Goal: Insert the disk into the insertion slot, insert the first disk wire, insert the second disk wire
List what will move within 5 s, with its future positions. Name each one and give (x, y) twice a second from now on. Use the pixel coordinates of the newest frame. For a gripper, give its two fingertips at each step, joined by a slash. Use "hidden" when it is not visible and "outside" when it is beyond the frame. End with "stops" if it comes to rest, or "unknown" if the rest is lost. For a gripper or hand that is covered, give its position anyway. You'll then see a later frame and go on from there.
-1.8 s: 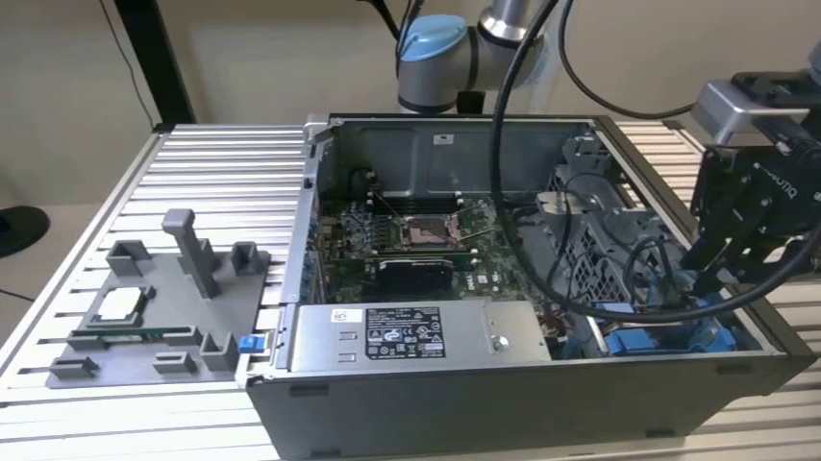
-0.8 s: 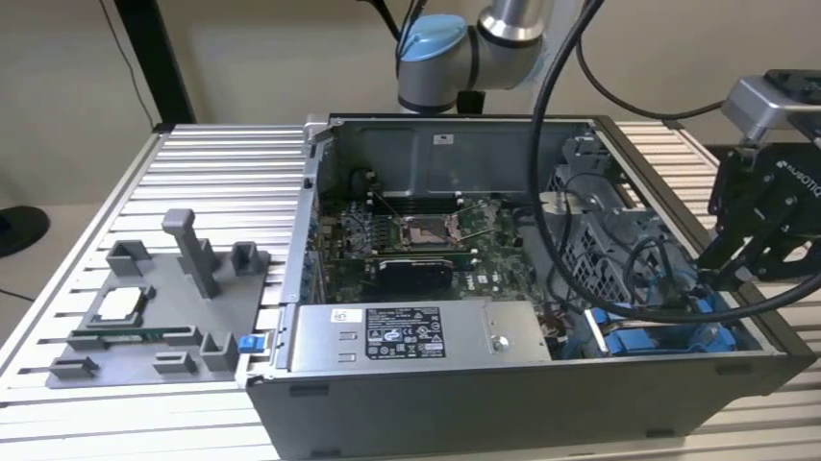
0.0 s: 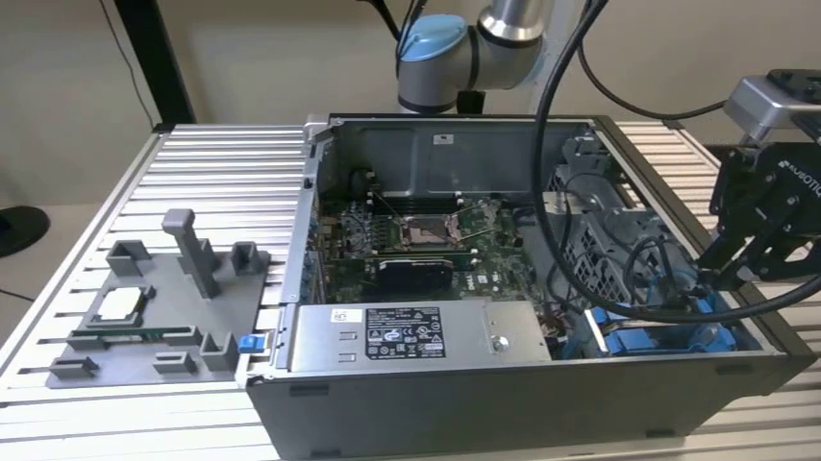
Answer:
gripper: (698, 231)/(750, 306) (698, 231)/(750, 306) (696, 228)/(747, 302) (697, 228)/(748, 302) (699, 231)/(749, 304) (694, 229)/(742, 302) (692, 227)/(739, 301) (703, 270)/(703, 270) stops

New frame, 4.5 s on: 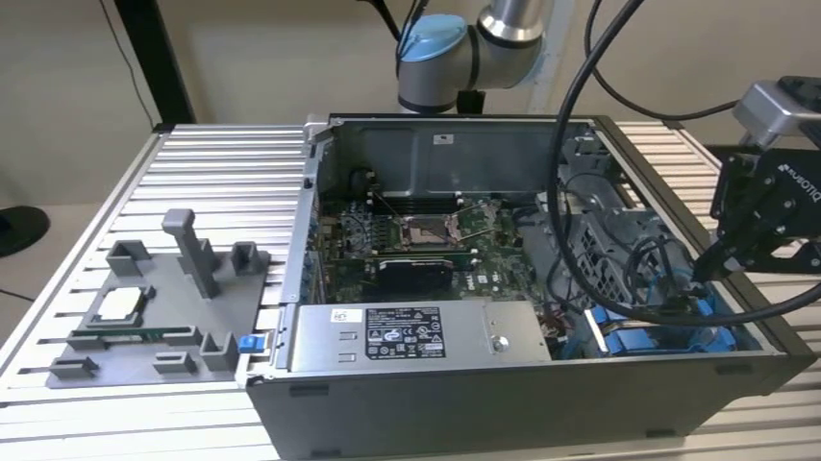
black disk cable: (648, 259) (647, 255) (647, 252) (647, 248) (645, 245) stops
gripper: (704, 270)/(704, 270) (704, 267)/(704, 267) (703, 262)/(703, 262) (699, 259)/(699, 259) (695, 255)/(695, 255) (693, 251)/(693, 251) (690, 249)/(690, 249) (687, 248)/(687, 248) (687, 248)/(687, 248) (686, 249)/(686, 249) (685, 255)/(685, 255)

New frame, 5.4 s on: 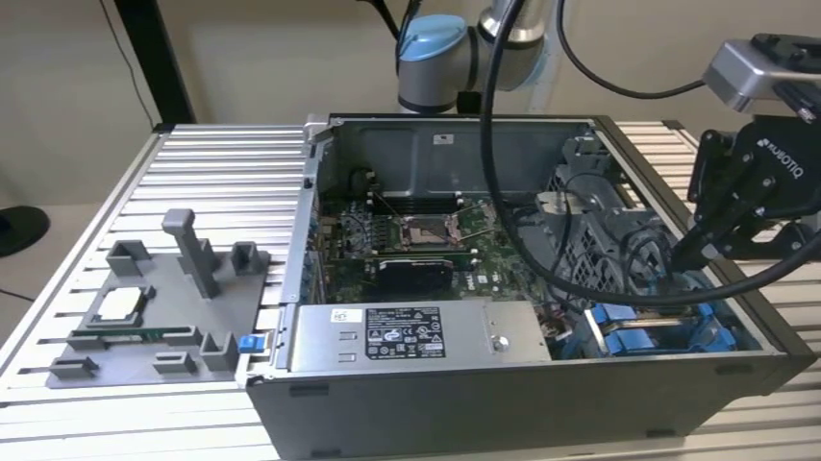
black disk cable: (640, 246) (637, 250) (635, 253) (632, 257) (631, 259) stops
gripper: (682, 260)/(682, 260) (674, 265)/(674, 265) (667, 271)/(667, 271) (662, 276)/(662, 276) (660, 282)/(660, 282) (659, 284)/(659, 284) (659, 284)/(659, 284) (658, 287)/(658, 287) stops

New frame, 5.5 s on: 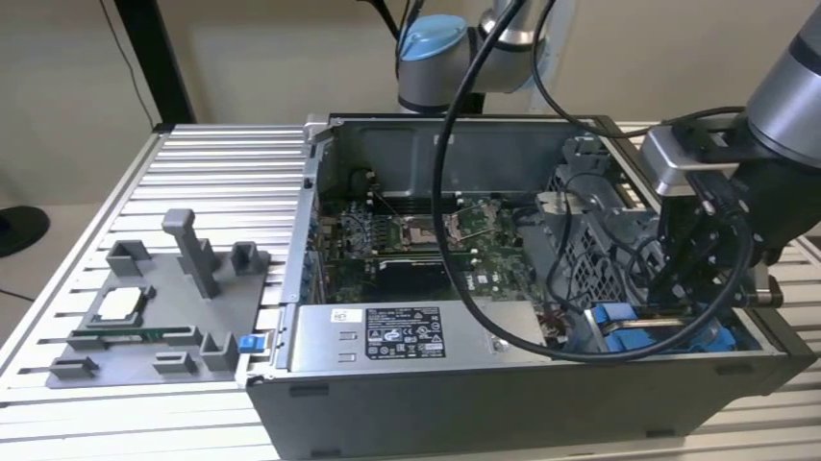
gripper: (660, 294)/(660, 294) (661, 295)/(661, 295) (661, 296)/(661, 296) (662, 296)/(662, 296) (662, 298)/(662, 298) (660, 299)/(660, 299) (659, 302)/(659, 302) (646, 258)/(685, 337) (656, 243)/(698, 324) (667, 226)/(713, 308) (678, 210)/(728, 292)

